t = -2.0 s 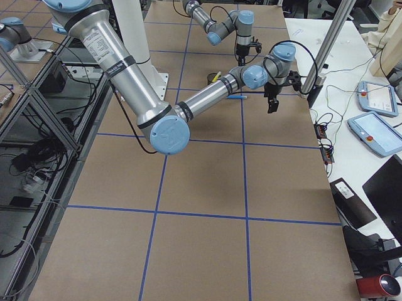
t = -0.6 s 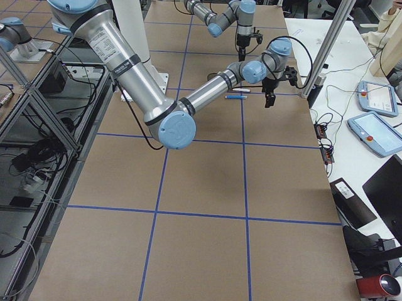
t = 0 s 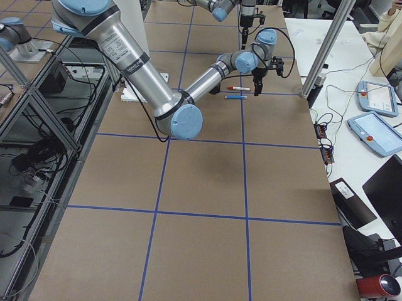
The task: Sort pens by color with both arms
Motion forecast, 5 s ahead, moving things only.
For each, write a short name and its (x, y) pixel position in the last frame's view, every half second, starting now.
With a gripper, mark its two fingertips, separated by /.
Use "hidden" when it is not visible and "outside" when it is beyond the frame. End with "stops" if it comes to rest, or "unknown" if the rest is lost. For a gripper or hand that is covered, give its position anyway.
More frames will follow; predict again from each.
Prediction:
robot's left gripper: (243, 46)/(243, 49) (245, 37)/(244, 39) (245, 32)/(244, 34) (245, 31)/(244, 33) (246, 28)/(245, 30) (246, 22)/(245, 25) stops
robot's right gripper: (253, 81)/(254, 94) (241, 76)/(239, 88) (231, 72)/(229, 84) (222, 70)/(221, 82) (222, 74)/(217, 84) (221, 82)/(213, 90) (222, 78)/(213, 87) (222, 75)/(215, 85) stops

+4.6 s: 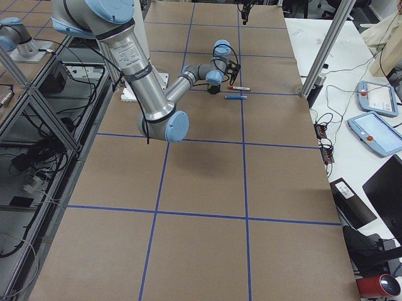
robot's right gripper: (223, 75)/(218, 84) (220, 77)/(217, 84) (219, 76)/(215, 83) (218, 75)/(215, 81) (219, 75)/(216, 81) (219, 77)/(216, 81) (218, 78)/(217, 81) (219, 77)/(218, 79) (224, 72)/(223, 74) (232, 67)/(231, 70) (236, 62)/(235, 65)

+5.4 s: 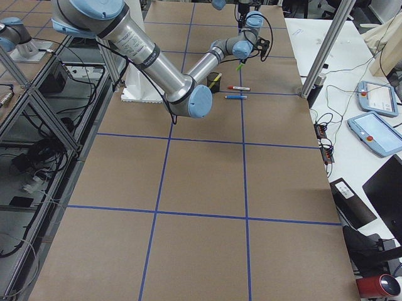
green marker: (241, 65) (239, 68) (238, 70) (236, 72) (234, 75) (237, 83) (241, 78) (242, 75) (243, 72) stops
robot's left gripper: (243, 30)/(240, 33) (243, 30)/(241, 34) (243, 30)/(241, 34) (243, 31)/(241, 34) (243, 31)/(241, 34) (243, 31)/(241, 34) (243, 31)/(241, 34) (244, 34)/(242, 37) (237, 40)/(237, 44) (222, 51)/(224, 54) (214, 60)/(217, 63)
robot's right gripper: (244, 61)/(243, 63) (246, 64)/(245, 66) (242, 65)/(242, 67) (238, 66)/(239, 68) (236, 67)/(237, 69) (237, 67)/(237, 70) (238, 62)/(239, 72) (246, 64)/(247, 77) (252, 80)/(253, 95) (258, 100)/(259, 116) (257, 116)/(259, 131)

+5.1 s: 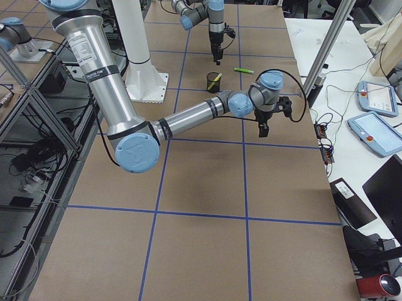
robot's left gripper: (215, 62)/(218, 65) (221, 70)/(224, 73) (223, 73)/(226, 77) (223, 72)/(226, 76) (221, 70)/(223, 74) (216, 73)/(219, 77) (217, 73)/(219, 77) stops
robot's right gripper: (257, 120)/(260, 136) (261, 128)/(267, 145) (261, 128)/(267, 145) (260, 128)/(266, 145) stops

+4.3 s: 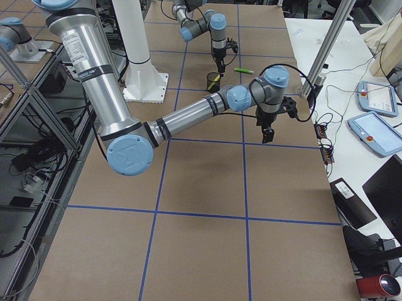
yellow marker: (215, 81) (215, 81) (215, 81) (215, 81) (214, 80) (212, 78) (210, 75) (225, 63) (239, 52) (252, 42) (260, 47)
robot's left gripper: (220, 73)/(222, 77) (220, 73)/(221, 78) (220, 74)/(221, 78) (220, 74)/(221, 77) (220, 75)/(221, 77) (220, 75)/(220, 76) (217, 70)/(217, 71) (221, 60)/(221, 61) (237, 43)/(238, 44) (258, 34)/(258, 35) (268, 40)/(269, 42)

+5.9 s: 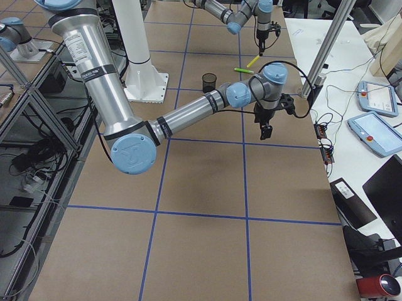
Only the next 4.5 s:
yellow marker: (254, 61) (251, 64) (249, 66) (248, 67) (248, 69) (248, 67) (249, 64) (248, 65) (246, 67) (245, 69)
robot's left gripper: (260, 55)/(260, 56) (257, 58)/(257, 59) (256, 60)/(256, 62) (255, 62)/(256, 64) (253, 64)/(253, 65) (257, 58)/(257, 60) (256, 57)/(256, 59) (254, 59)/(254, 61) (251, 61)/(251, 63) (250, 61)/(250, 63)

